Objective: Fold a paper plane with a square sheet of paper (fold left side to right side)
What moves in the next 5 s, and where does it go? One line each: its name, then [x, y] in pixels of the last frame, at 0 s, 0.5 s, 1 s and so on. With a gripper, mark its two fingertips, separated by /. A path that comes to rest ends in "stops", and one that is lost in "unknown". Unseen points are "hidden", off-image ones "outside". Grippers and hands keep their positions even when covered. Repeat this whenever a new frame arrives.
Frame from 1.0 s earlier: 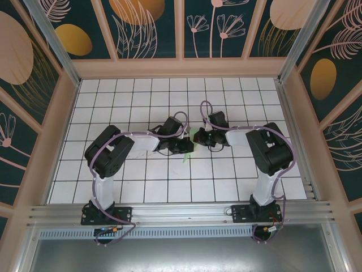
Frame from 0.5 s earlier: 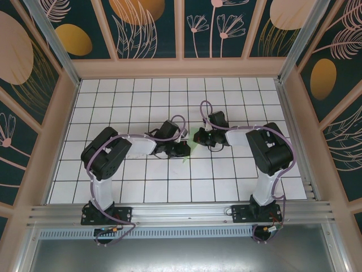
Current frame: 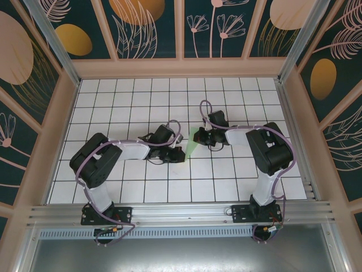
green paper plane: [191, 142] [195, 140] [196, 139] [192, 140] [188, 140] [195, 145] [201, 150] [201, 150] [199, 149] [197, 126] [197, 124]
robot's left gripper: [184, 160]/[185, 160] [171, 135]/[178, 135] [163, 130]/[173, 128] [161, 130]/[172, 128] [159, 127]/[170, 125] [158, 127]/[170, 125] [157, 127]/[171, 125] [157, 127]/[171, 125] [156, 127]/[171, 125] stops
robot's right gripper: [194, 139]/[195, 140] [201, 121]/[211, 124] [194, 136]/[207, 140] [201, 138]/[203, 138] [194, 140]/[194, 140] [206, 150]/[211, 151] [197, 147]/[207, 148] [198, 155]/[206, 156] [200, 156]/[202, 157] [198, 132]/[199, 132] [197, 130]/[199, 130]

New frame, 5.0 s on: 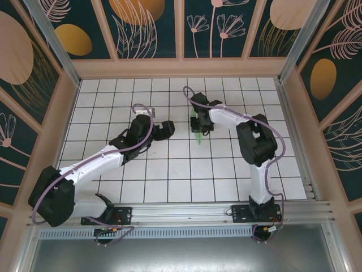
robot's left gripper: [154, 127]/[171, 124] [153, 128]/[171, 125] [153, 128]/[171, 125] [149, 125]/[166, 121] [149, 125]/[165, 120] [149, 126]/[165, 121] [149, 126]/[165, 121] [149, 126]/[165, 121] [147, 126]/[164, 121] [117, 114]/[137, 108] [92, 126]/[112, 117]
robot's right gripper: [197, 130]/[199, 130] [197, 133]/[200, 133] [197, 133]/[202, 133] [197, 129]/[205, 129] [197, 128]/[206, 127] [192, 130]/[202, 129] [189, 130]/[200, 129] [191, 128]/[203, 127] [197, 124]/[209, 123] [231, 111]/[249, 115] [257, 128]/[276, 137]

